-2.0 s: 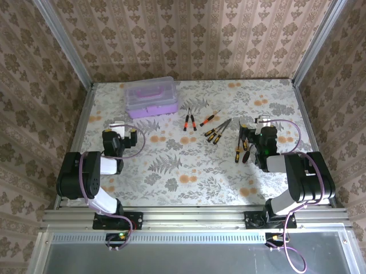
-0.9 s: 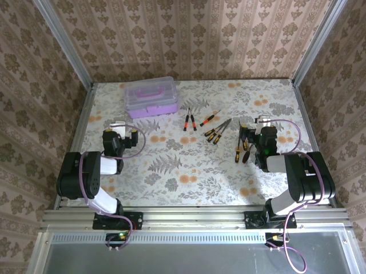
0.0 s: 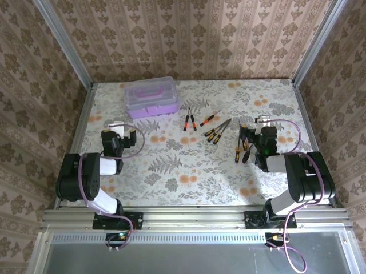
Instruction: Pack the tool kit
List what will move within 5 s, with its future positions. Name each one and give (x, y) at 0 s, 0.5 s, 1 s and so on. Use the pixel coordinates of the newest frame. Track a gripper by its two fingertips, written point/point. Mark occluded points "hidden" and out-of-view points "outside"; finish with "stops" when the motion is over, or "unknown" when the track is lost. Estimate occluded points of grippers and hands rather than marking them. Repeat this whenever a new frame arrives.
purple toolbox with clear lid: (151, 98) (151, 98) (151, 98) (151, 99) (152, 99) (153, 100) (155, 127) (155, 134) (155, 135) (150, 136) (150, 138)
robot's left gripper: (111, 130)/(131, 130) (90, 113)/(113, 109) (87, 109)/(106, 98) (110, 86)/(129, 82) (123, 92)/(142, 91) (127, 98)/(142, 97) (124, 130)/(143, 124) (118, 124)/(140, 120) (121, 123)/(140, 118) (124, 140)/(142, 133) (127, 145)/(145, 138)
robot's right gripper: (245, 125)/(264, 125) (245, 112)/(266, 113) (243, 111)/(259, 119) (233, 116)/(249, 123) (230, 118)/(246, 125) (230, 119)/(246, 126) (227, 119)/(242, 125) (213, 120)/(228, 124) (186, 136)/(186, 136) (173, 127)/(174, 127) (170, 127)/(177, 127)

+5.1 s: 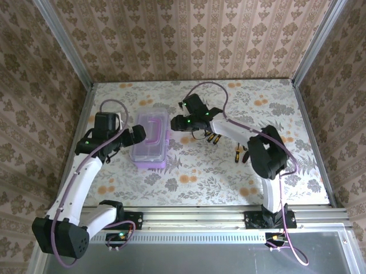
purple toolbox with clear lid: (150, 138) (150, 138) (150, 138) (153, 137) (155, 135) stops
robot's left gripper: (122, 140)/(142, 133) (121, 132)/(140, 126) (132, 127)/(152, 126) (134, 132)/(150, 132) (139, 129)/(153, 129) (142, 128)/(156, 128) (143, 128)/(157, 128) (141, 127)/(160, 128) (132, 117)/(153, 117) (136, 123)/(156, 124) (142, 132)/(160, 133)
robot's right gripper: (173, 126)/(180, 126) (187, 134)/(196, 135) (183, 134)/(193, 134) (179, 135)/(188, 137) (178, 131)/(185, 137) (175, 129)/(180, 136) (175, 130)/(179, 137) (176, 132)/(179, 139) (181, 130)/(184, 138) (182, 129)/(186, 137) (177, 131)/(181, 138)

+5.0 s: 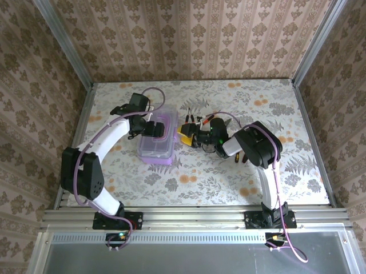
purple toolbox with clear lid: (157, 135) (157, 134) (157, 132) (156, 132) (156, 131) (156, 130) (158, 130) (159, 129) (162, 127) stops
robot's left gripper: (142, 132)/(160, 133) (142, 131)/(158, 132) (142, 130)/(157, 131) (141, 129)/(157, 130) (141, 128)/(157, 129) (142, 128)/(157, 129) (143, 127)/(158, 128) (144, 126)/(158, 128) (146, 124)/(161, 125) stops
robot's right gripper: (177, 131)/(181, 138) (173, 129)/(177, 137) (172, 128)/(176, 136) (171, 126)/(176, 135) (171, 125)/(174, 135) (171, 125)/(174, 135) (173, 121)/(175, 133) (174, 121)/(175, 132) (177, 117)/(179, 129) (187, 101)/(187, 112) (184, 111)/(184, 122)

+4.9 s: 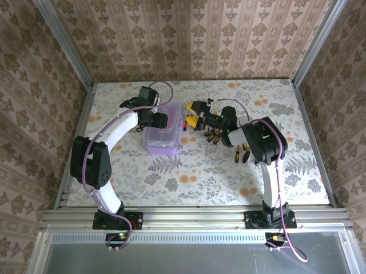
purple toolbox with clear lid: (163, 126) (163, 126) (162, 126) (160, 129) (158, 134) (157, 133) (156, 133) (157, 133) (157, 132) stops
robot's left gripper: (148, 123)/(162, 125) (148, 123)/(162, 125) (148, 122)/(162, 124) (145, 127)/(159, 128) (138, 130)/(158, 133) (142, 128)/(158, 130) (141, 128)/(155, 129) (141, 128)/(155, 129) (142, 128)/(156, 129) (142, 128)/(156, 129) (141, 126)/(154, 127)
robot's right gripper: (186, 106)/(186, 117) (182, 115)/(183, 127) (181, 115)/(182, 127) (180, 120)/(182, 132) (179, 119)/(181, 132) (177, 121)/(179, 134) (172, 125)/(174, 137) (172, 123)/(174, 136) (175, 119)/(177, 132) (182, 108)/(183, 118) (176, 126)/(179, 133)

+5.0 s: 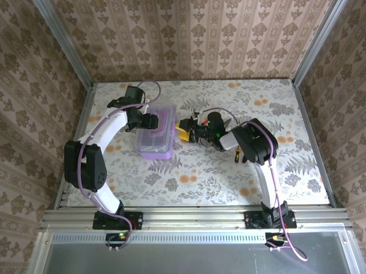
robot's left gripper: (141, 126)/(154, 127) (141, 126)/(154, 127) (141, 125)/(154, 127) (146, 123)/(159, 124) (143, 121)/(157, 123) (143, 121)/(157, 123) (142, 127)/(155, 129) (140, 128)/(154, 128) (140, 131)/(152, 128) (142, 129)/(152, 125) (133, 125)/(150, 120)
robot's right gripper: (176, 126)/(178, 134) (170, 128)/(172, 135) (172, 128)/(174, 133) (179, 124)/(181, 129) (195, 92)/(194, 95) (194, 110)/(195, 114) (191, 125)/(196, 131) (186, 125)/(193, 130) (177, 124)/(186, 126) (174, 130)/(184, 132) (171, 130)/(181, 132)

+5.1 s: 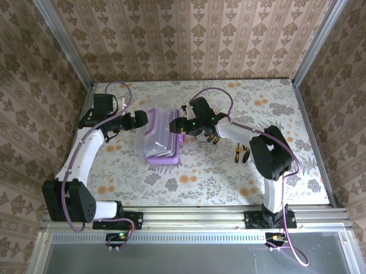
purple toolbox with clear lid: (158, 132) (156, 134) (153, 134) (153, 134) (150, 134) (147, 134) (145, 134) (143, 134) (141, 134) stops
robot's left gripper: (129, 124)/(146, 119) (133, 137)/(155, 140) (119, 135)/(142, 137) (130, 123)/(149, 123) (135, 125)/(143, 124) (126, 120)/(145, 120) (129, 124)/(146, 125) (135, 124)/(143, 123) (122, 124)/(140, 125) (125, 123)/(134, 124) (122, 125)/(139, 125)

